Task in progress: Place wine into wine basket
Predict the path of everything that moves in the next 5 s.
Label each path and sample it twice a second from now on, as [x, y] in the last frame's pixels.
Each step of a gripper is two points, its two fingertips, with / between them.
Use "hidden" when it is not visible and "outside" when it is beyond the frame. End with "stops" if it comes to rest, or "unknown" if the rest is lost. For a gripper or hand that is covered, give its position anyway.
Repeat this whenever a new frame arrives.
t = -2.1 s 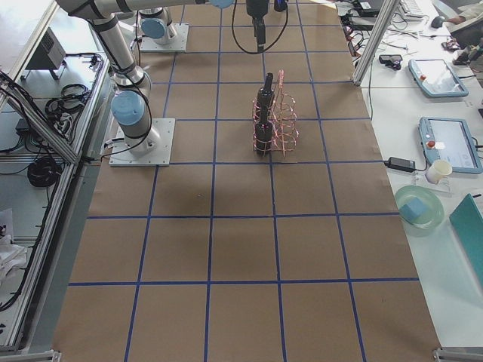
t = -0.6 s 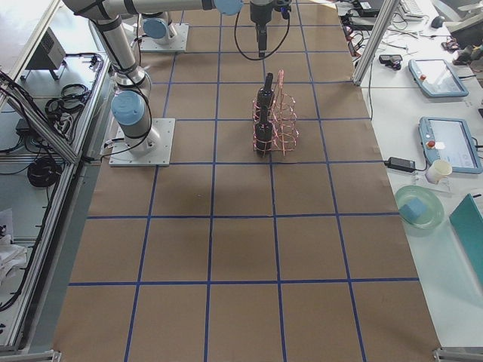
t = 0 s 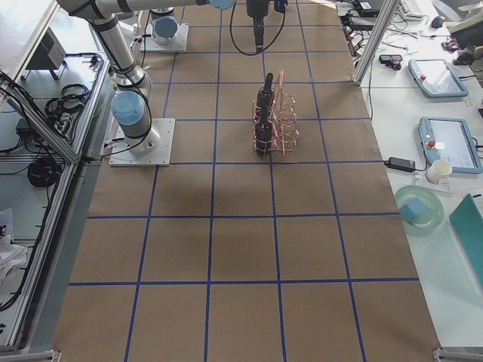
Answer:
dark wine bottle: hidden hidden hidden hidden hidden hidden hidden hidden [268, 6] [257, 19] [247, 32]
robot's left gripper: outside outside outside outside outside outside outside outside outside outside [250, 11]/[252, 14]

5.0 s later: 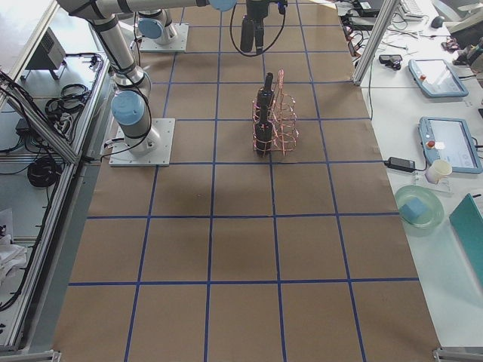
dark wine bottle: [248, 32] [245, 36] [244, 38] stops
robot's left gripper: [251, 10]/[253, 14] [247, 17]/[249, 20] [248, 20]/[250, 23] [247, 20]/[249, 24] [250, 9]/[255, 18] outside outside outside outside stops
robot's right gripper: [258, 41]/[259, 55] [259, 41]/[259, 55] [258, 41]/[259, 55] [258, 41]/[259, 55] [261, 39]/[262, 54] [259, 44]/[260, 58] [249, 28]/[248, 42] [241, 11]/[240, 24] [239, 4]/[237, 17] [239, 6]/[239, 19] [240, 10]/[241, 22]

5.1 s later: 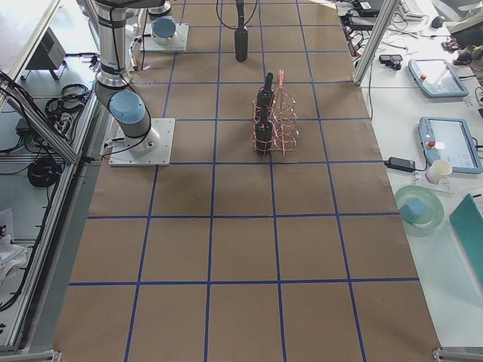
dark wine bottle: [241, 41] [241, 39] [241, 38] [241, 36] [243, 51] [246, 66] [252, 78] [259, 89] [264, 98] [267, 101] [267, 104]
robot's right gripper: [241, 10]/[242, 22] [241, 12]/[242, 24] [240, 16]/[241, 24] [241, 17]/[241, 21] [243, 15]/[244, 20] [249, 35]/[250, 40] [248, 56]/[248, 62] [262, 62]/[264, 68] [269, 71]/[270, 77] [271, 73]/[272, 79] [270, 76]/[271, 82]

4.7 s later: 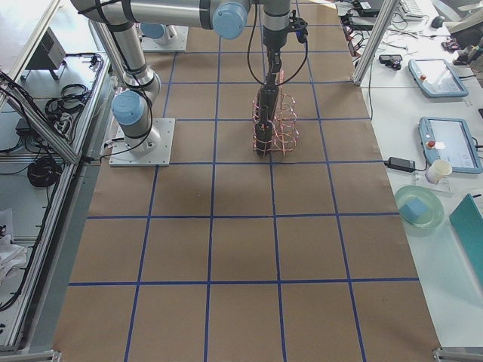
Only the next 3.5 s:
dark wine bottle: [268, 102] [267, 106] [266, 110] [265, 113] [264, 116] stops
robot's right gripper: [271, 74]/[273, 80] [269, 78]/[270, 84] [268, 84]/[269, 90] [267, 89]/[268, 95] [264, 92]/[265, 98] [267, 86]/[267, 98] [268, 60]/[269, 76] [262, 39]/[262, 54]

